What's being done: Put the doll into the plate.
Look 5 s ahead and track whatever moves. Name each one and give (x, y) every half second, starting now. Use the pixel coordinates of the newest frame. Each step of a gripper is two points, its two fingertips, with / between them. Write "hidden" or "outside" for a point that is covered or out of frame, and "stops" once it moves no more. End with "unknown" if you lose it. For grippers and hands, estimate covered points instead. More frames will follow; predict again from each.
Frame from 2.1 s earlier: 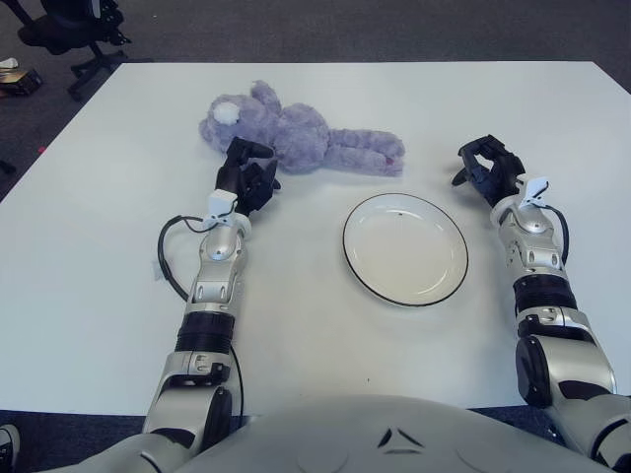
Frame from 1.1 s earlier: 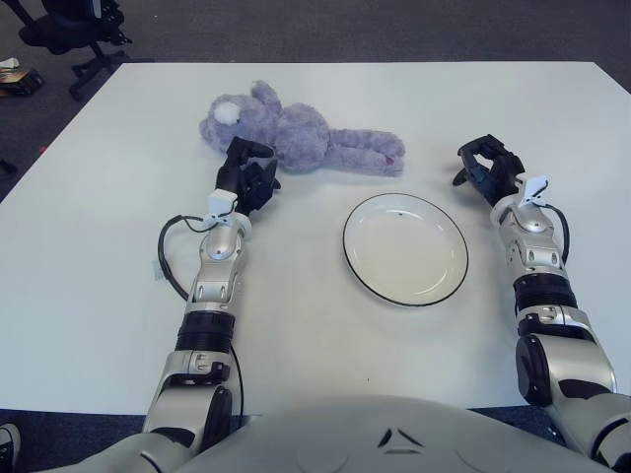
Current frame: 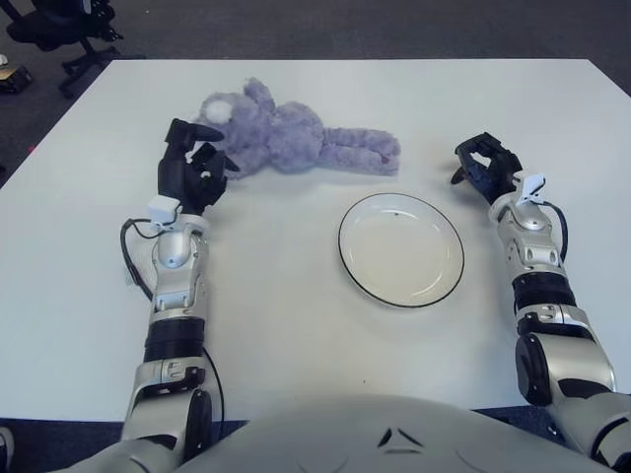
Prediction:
left gripper: (222, 153)/(223, 136) (169, 129)/(172, 109) (158, 117)/(156, 92) (162, 107)/(146, 70) (182, 107)/(158, 60) (192, 111)/(176, 56) (199, 117)/(196, 55) (206, 123)/(216, 54) (212, 126)/(228, 58) (220, 132)/(240, 67) (232, 138)/(252, 75)

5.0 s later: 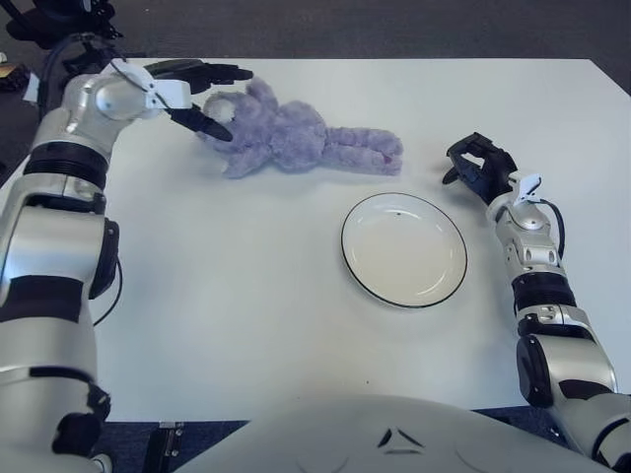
purple plush rabbit doll: (294, 135) (293, 135) (291, 134) (289, 132) (284, 130) (281, 129) (287, 132) (296, 136) (306, 139) (313, 143) (319, 148)
left gripper: (232, 138)/(252, 75) (236, 151)/(265, 86) (235, 155)/(263, 92) (233, 153)/(259, 88) (230, 154)/(252, 89) (232, 154)/(246, 94) (236, 145)/(246, 97) (239, 135)/(250, 95) (241, 129)/(258, 88) (245, 131)/(270, 89) (243, 127)/(273, 84)

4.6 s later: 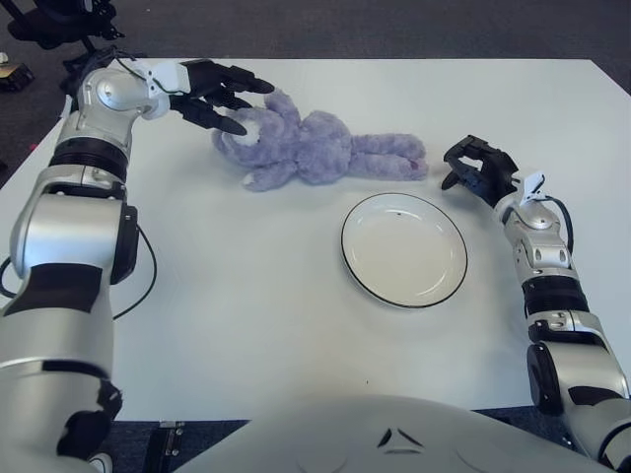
purple plush rabbit doll: (314, 144) (320, 149) (325, 154) (330, 159) stops
left gripper: (246, 132)/(273, 90) (242, 125)/(273, 83) (238, 119)/(273, 76) (235, 112)/(273, 69) (234, 106)/(268, 62) (228, 106)/(256, 61) (232, 112)/(257, 72) (239, 125)/(267, 91) (251, 133)/(284, 105) (264, 135)/(302, 112) (269, 137)/(307, 119)

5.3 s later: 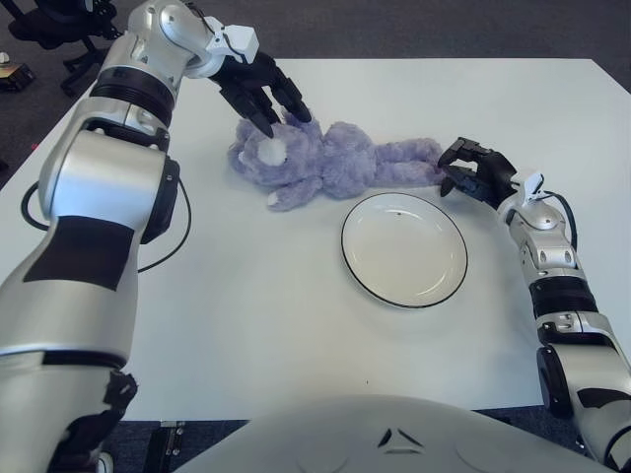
purple plush rabbit doll: (330, 159) (330, 159) (330, 159) (332, 164) (336, 170) (340, 176) (342, 177) (340, 176) (338, 174) (336, 172) (326, 159)
left gripper: (272, 137)/(310, 121) (274, 138)/(307, 125) (272, 145)/(304, 130) (269, 161)/(306, 138) (264, 180)/(312, 147) (261, 196)/(317, 154) (269, 201)/(320, 156) (274, 200)/(319, 155) (286, 195)/(314, 149) (288, 190)/(312, 147) (285, 182)/(302, 136)

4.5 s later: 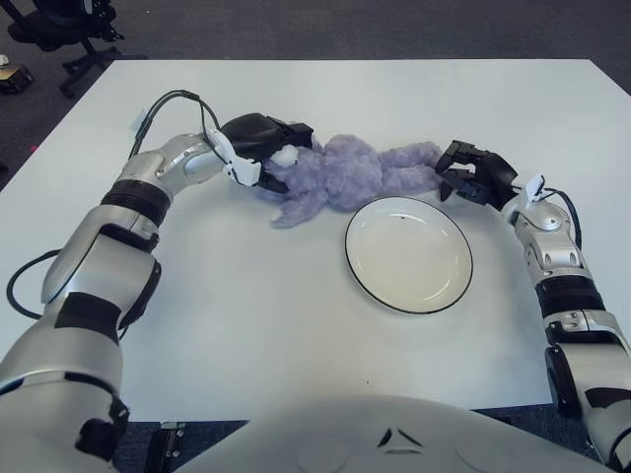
purple plush rabbit doll: (336, 172) (326, 159) (315, 145) (302, 125) (285, 87) (290, 76) (301, 95) (316, 129) (323, 143) (325, 144) (329, 143)
left gripper: (288, 190)/(312, 147) (285, 182)/(302, 136) (283, 174)/(293, 126) (277, 161)/(282, 112) (260, 135)/(270, 87) (261, 131)/(279, 83) (277, 147)/(297, 107) (293, 168)/(312, 153) (299, 177)/(318, 172) stops
right gripper: (442, 173)/(436, 170) (441, 174)/(435, 170) (440, 174)/(434, 170) (438, 174)/(432, 169) (434, 173)/(430, 169) (432, 174)/(428, 170) (430, 174)/(427, 169) (426, 170)/(426, 163) (415, 158)/(418, 143) (399, 141)/(404, 114) (385, 139)/(378, 87)

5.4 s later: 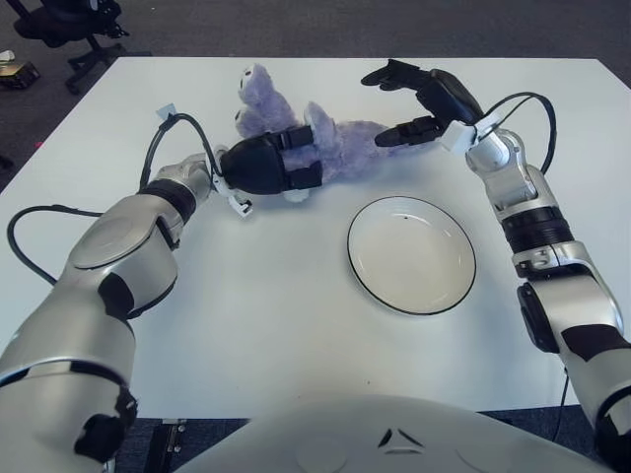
purple plush rabbit doll: (334, 143) (347, 140) (356, 137) (360, 131) (363, 131) (367, 130) (369, 129) (374, 122) (382, 119) (387, 127) (388, 134)
left gripper: (306, 177)/(324, 172) (318, 176)/(337, 171) (326, 173)/(345, 168) (329, 165)/(348, 157) (329, 162)/(347, 154) (330, 159)/(349, 150) (330, 158)/(351, 147) (326, 159)/(354, 142) (328, 158)/(360, 134) (327, 159)/(360, 130) (311, 150)/(332, 112)
right gripper: (376, 141)/(362, 82) (369, 144)/(350, 85) (368, 159)/(353, 104) (370, 167)/(359, 112) (375, 174)/(364, 118) (381, 180)/(369, 121) (385, 175)/(374, 117) (385, 166)/(383, 114) (389, 160)/(393, 110) (397, 165)/(404, 114) (406, 166)/(410, 111)

